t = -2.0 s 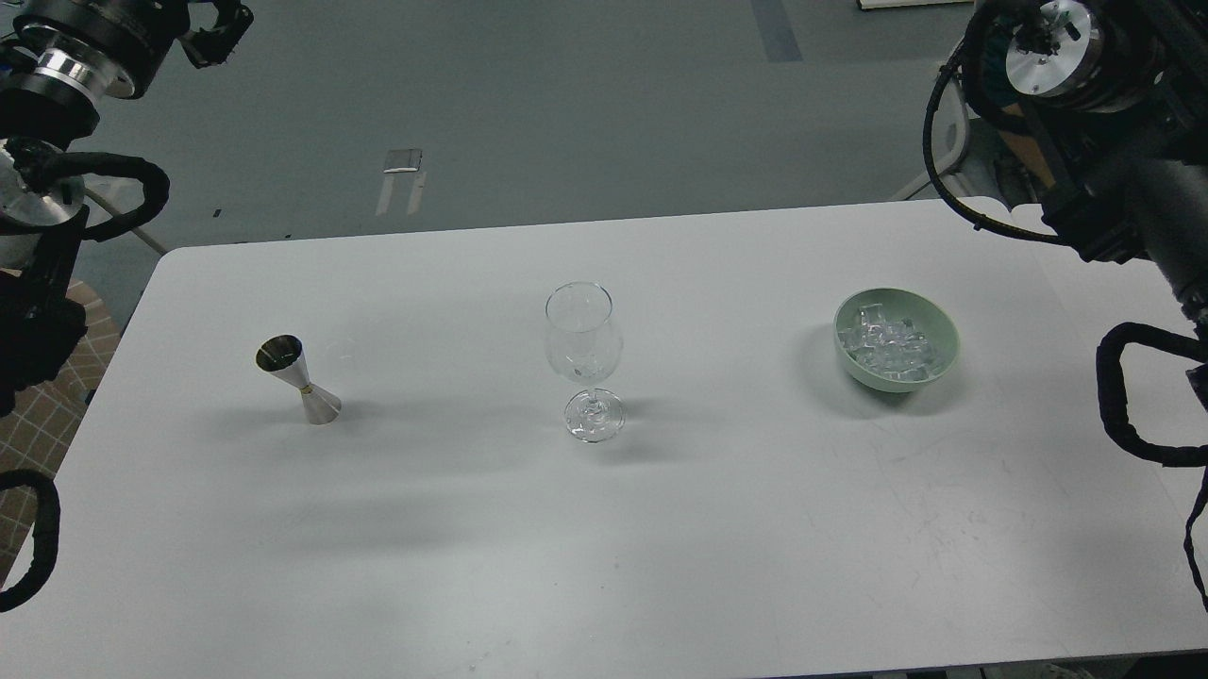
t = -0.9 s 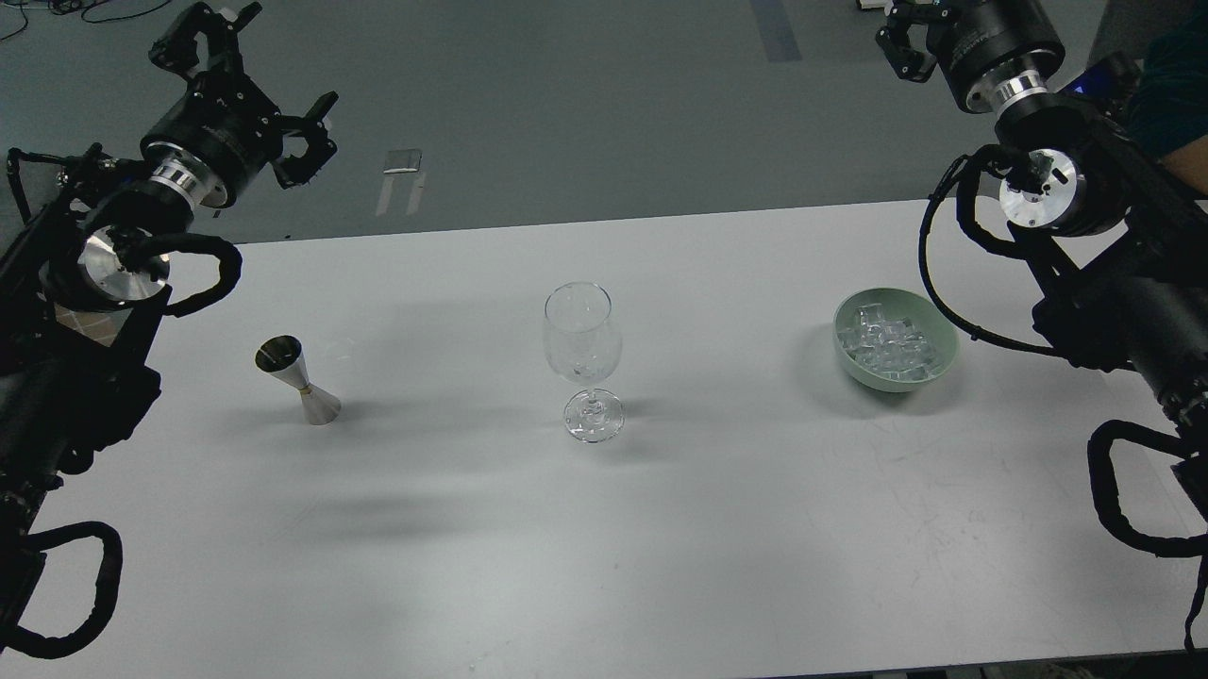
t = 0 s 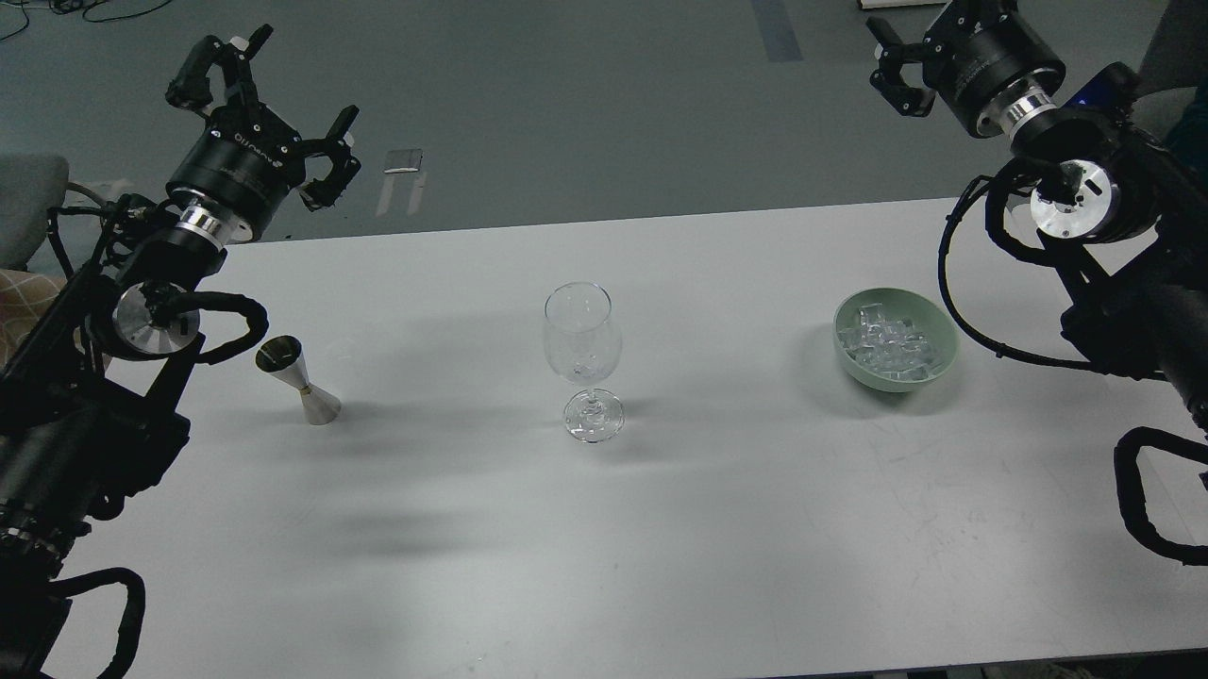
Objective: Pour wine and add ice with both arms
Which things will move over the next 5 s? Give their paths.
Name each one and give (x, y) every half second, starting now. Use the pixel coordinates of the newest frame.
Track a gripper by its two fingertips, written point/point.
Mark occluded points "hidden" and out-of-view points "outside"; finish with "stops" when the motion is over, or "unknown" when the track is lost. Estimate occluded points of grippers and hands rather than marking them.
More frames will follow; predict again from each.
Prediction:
robot's left gripper: (264, 30)/(346, 104) (265, 11)/(349, 86) (241, 17)/(329, 92) (80, 196)/(197, 244) (86, 388)/(199, 405) (232, 422)/(324, 437) (261, 397)/(344, 409) (267, 364)/(349, 374) (281, 361)/(338, 367) (295, 362)/(333, 368) (314, 359)/(315, 359)
robot's right gripper: outside/(877, 18) outside/(896, 12) outside/(897, 19) outside/(895, 35) outside/(891, 51) outside/(892, 66) outside/(894, 77) outside/(896, 84) stops

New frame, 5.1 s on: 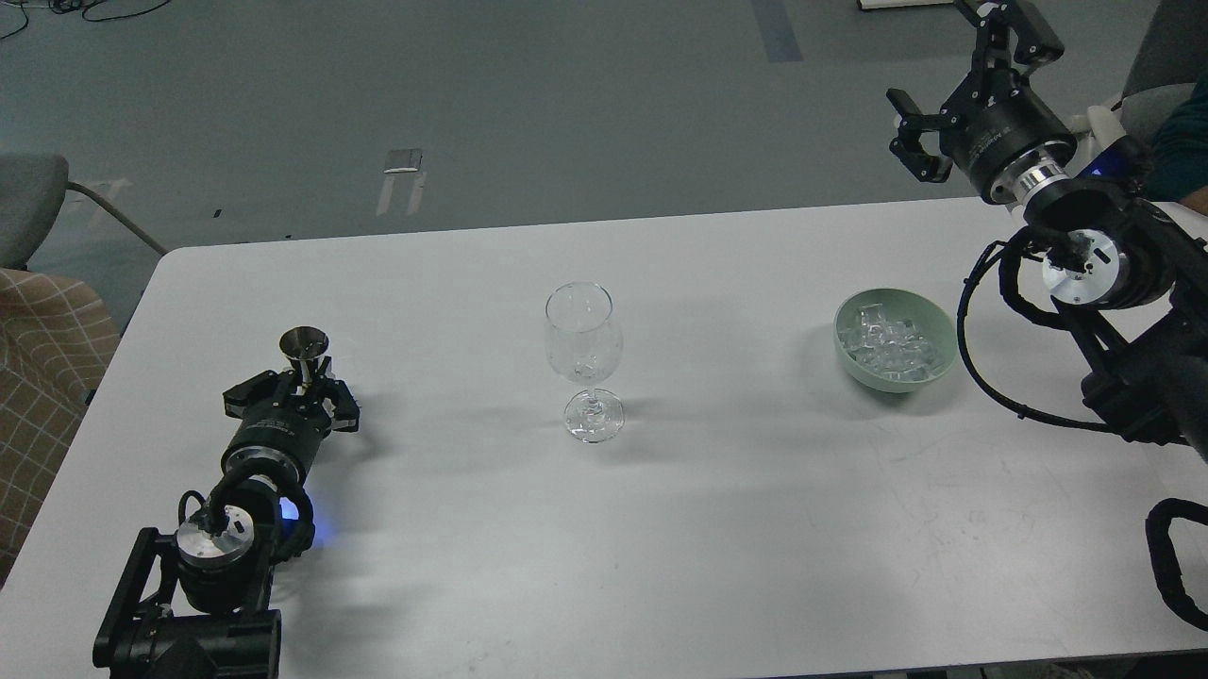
metal jigger: (308, 372) (302, 342) (316, 288) (378, 268) (434, 267) (464, 256) (485, 255) (504, 263) (505, 258) (510, 253) (515, 253)
robot's left gripper: (315, 360)/(315, 360) (309, 334)/(309, 334) (338, 272)/(338, 272) (388, 262)/(388, 262) (449, 264)/(449, 264) (476, 253)/(476, 253) (493, 243)/(493, 243) (513, 253)/(513, 253) (512, 248)/(512, 248) (523, 240)/(523, 240) (526, 241)/(526, 241)
robot's right gripper: (961, 6)/(896, 91) (961, 6)/(897, 91) (957, 11)/(893, 97) (961, 23)/(897, 107) (958, 23)/(894, 108) (956, 29)/(893, 112) stops

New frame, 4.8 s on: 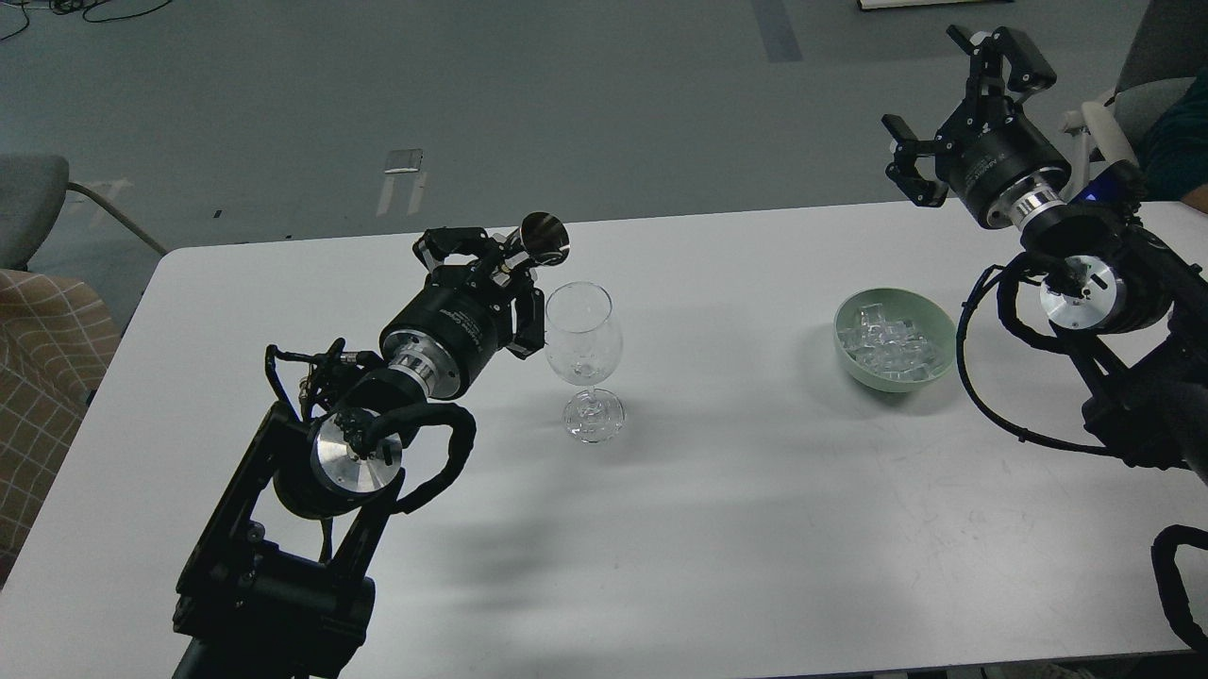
metal jigger: (515, 253) (513, 253) (513, 250) (512, 246) (512, 245) (513, 243) (513, 242) (517, 242) (506, 237) (509, 239) (500, 230)
robot's left gripper: (526, 240)/(526, 240) (524, 238)/(524, 238) (525, 231)/(525, 231) (521, 226)/(521, 226) (519, 222)/(519, 222) (520, 213)/(520, 213) (519, 217)/(519, 217) (529, 219)/(529, 219) (511, 213)/(511, 213) (513, 209)/(513, 209) (501, 199)/(501, 199)

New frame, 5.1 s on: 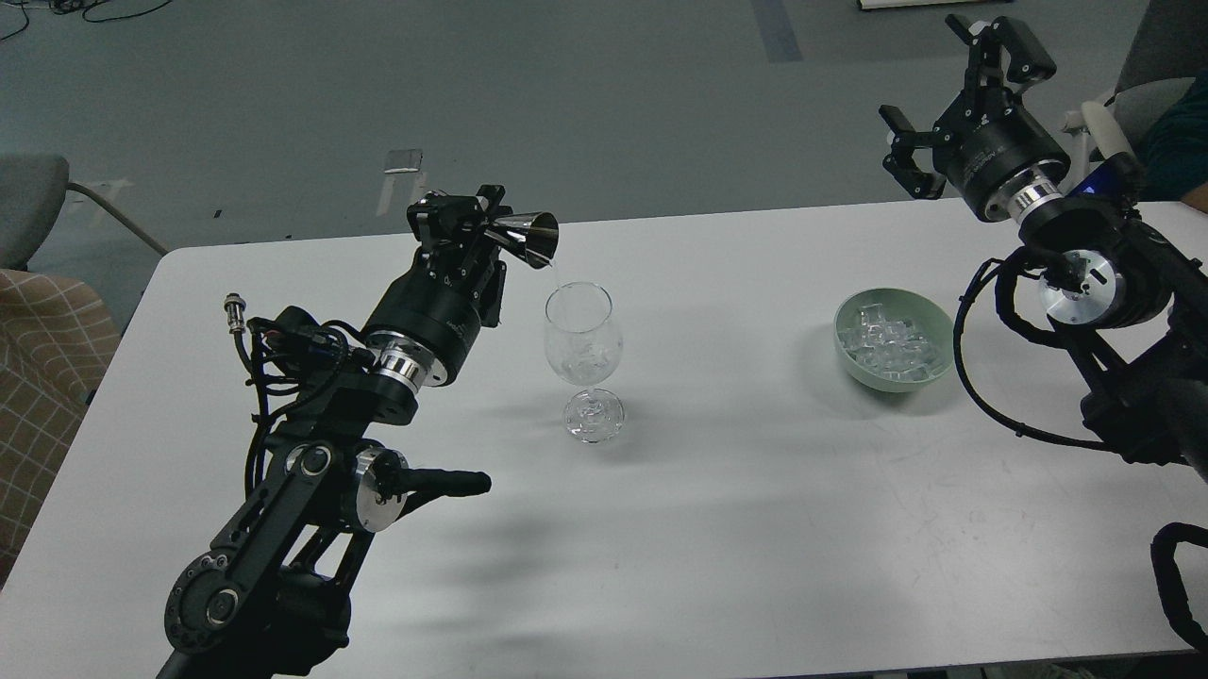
metal jigger: (498, 228) (490, 224) (501, 222) (499, 215) (446, 209) (282, 202) (226, 296) (227, 335) (238, 353) (243, 362) (255, 381)
robot's left gripper: (499, 197)/(499, 197) (488, 187)/(488, 187) (510, 186)/(510, 186) (512, 178)/(512, 178) (447, 181)/(447, 181) (273, 195)/(273, 195) (216, 298)/(216, 298) (249, 341)/(249, 341) (241, 347)/(255, 347) (235, 357)/(267, 357) (232, 361)/(275, 360)
robot's right gripper: (953, 24)/(889, 108) (953, 24)/(889, 108) (952, 24)/(888, 108) (956, 25)/(892, 109) (961, 22)/(897, 106) (962, 23)/(897, 107) (952, 26)/(889, 109) (952, 30)/(889, 113) (949, 38)/(888, 120) (949, 47)/(888, 129) (947, 47)/(886, 129)

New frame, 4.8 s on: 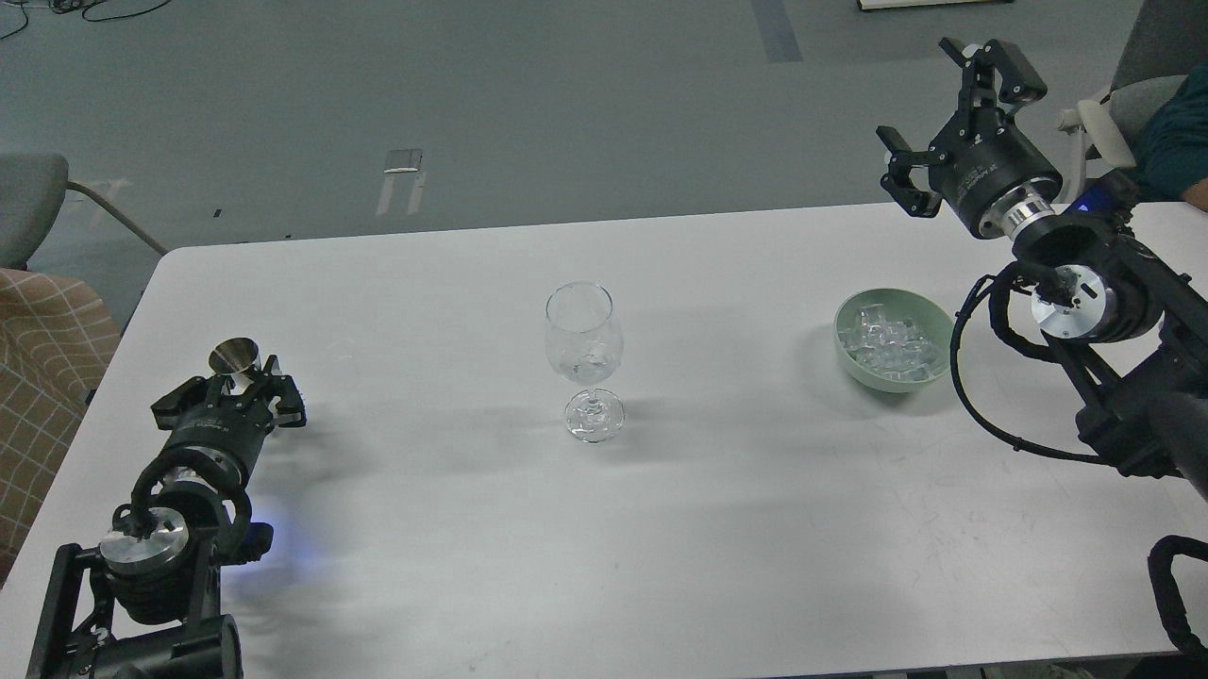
robot's left gripper: (232, 361)/(272, 361) (215, 368)/(292, 369) (219, 381)/(303, 383) (205, 422)/(291, 423) outside/(67, 376) outside (117, 60)/(192, 141) (159, 63)/(229, 143) (207, 75)/(273, 153) stops
robot's right gripper: (947, 47)/(886, 129) (948, 47)/(887, 129) (948, 47)/(887, 128) (951, 46)/(890, 128) (952, 45)/(891, 127) (952, 42)/(891, 124) (967, 39)/(933, 125) (987, 157)/(1035, 185) (934, 276)/(1004, 270) (882, 312)/(949, 302) (862, 328)/(911, 320)

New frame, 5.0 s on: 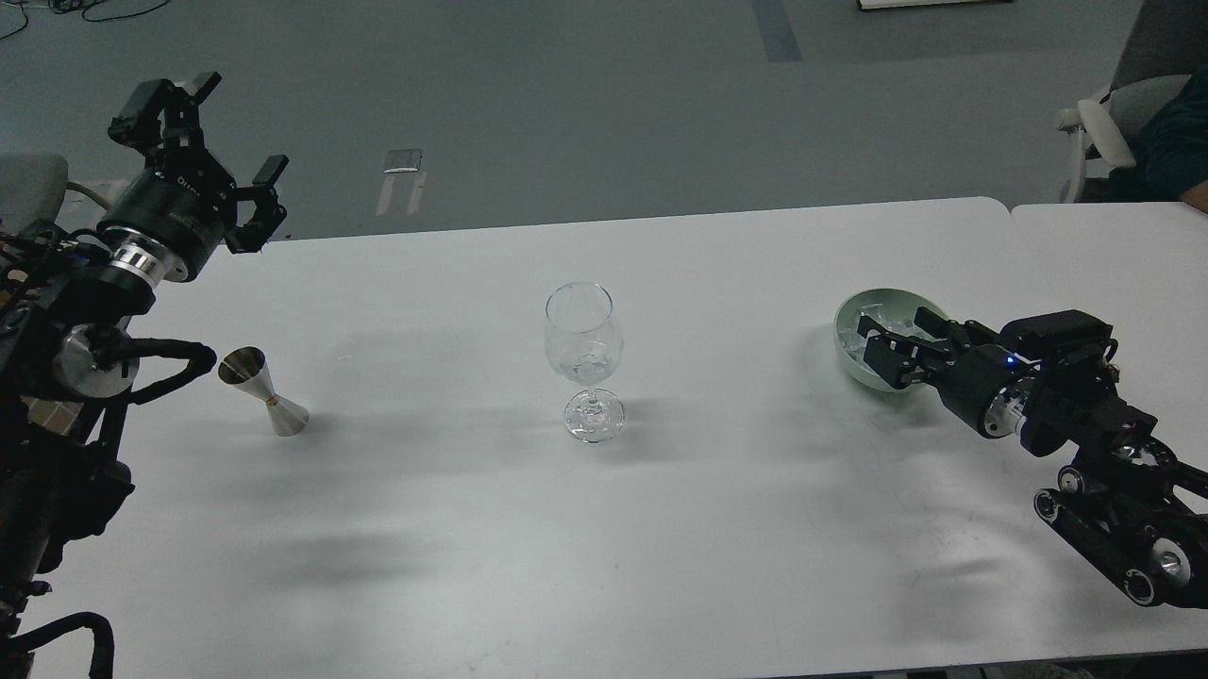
clear ice cube: (881, 332) (881, 332) (881, 332) (883, 332) (884, 332) (889, 330) (914, 269) (826, 205) (711, 192) (609, 251) (595, 275)
robot's right gripper: (861, 328)/(911, 321) (863, 331)/(910, 325) (866, 324)/(903, 319) (861, 327)/(899, 322) (868, 330)/(906, 325) (875, 330)/(888, 328) (893, 292)/(897, 292) (836, 171)/(840, 169) (680, 205)/(683, 202) (597, 259)/(599, 256) (587, 290)/(589, 287)

